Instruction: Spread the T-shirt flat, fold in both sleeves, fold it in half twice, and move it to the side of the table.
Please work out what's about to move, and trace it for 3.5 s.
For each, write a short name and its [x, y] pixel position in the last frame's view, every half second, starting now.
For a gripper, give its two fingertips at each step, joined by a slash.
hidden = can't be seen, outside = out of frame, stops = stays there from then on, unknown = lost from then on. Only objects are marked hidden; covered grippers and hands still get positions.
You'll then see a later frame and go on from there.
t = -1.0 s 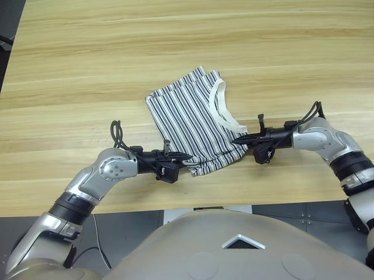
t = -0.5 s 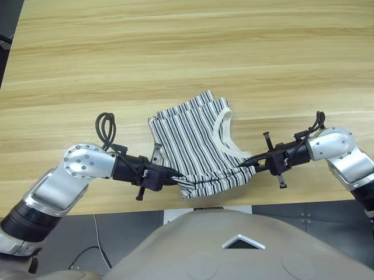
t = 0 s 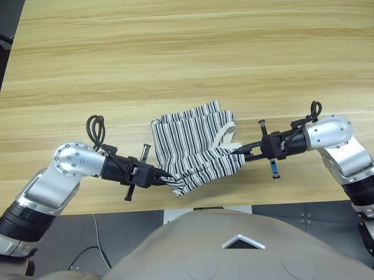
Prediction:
striped T-shirt: [196, 147] [192, 134] [191, 130] [190, 129] [234, 102] [331, 89] [360, 97] [360, 96]
left gripper: [174, 176]/[172, 181] [160, 134]/[164, 144] [153, 110]/[158, 123] [143, 95]/[151, 111] [120, 76]/[135, 84] [107, 59]/[126, 56] [113, 60]/[134, 57] [113, 66]/[134, 63]
right gripper: [231, 153]/[236, 160] [218, 116]/[223, 125] [215, 87]/[212, 103] [200, 96]/[195, 118] [233, 88]/[230, 107] [339, 79]/[333, 92] [346, 84]/[337, 90] [303, 82]/[282, 80]

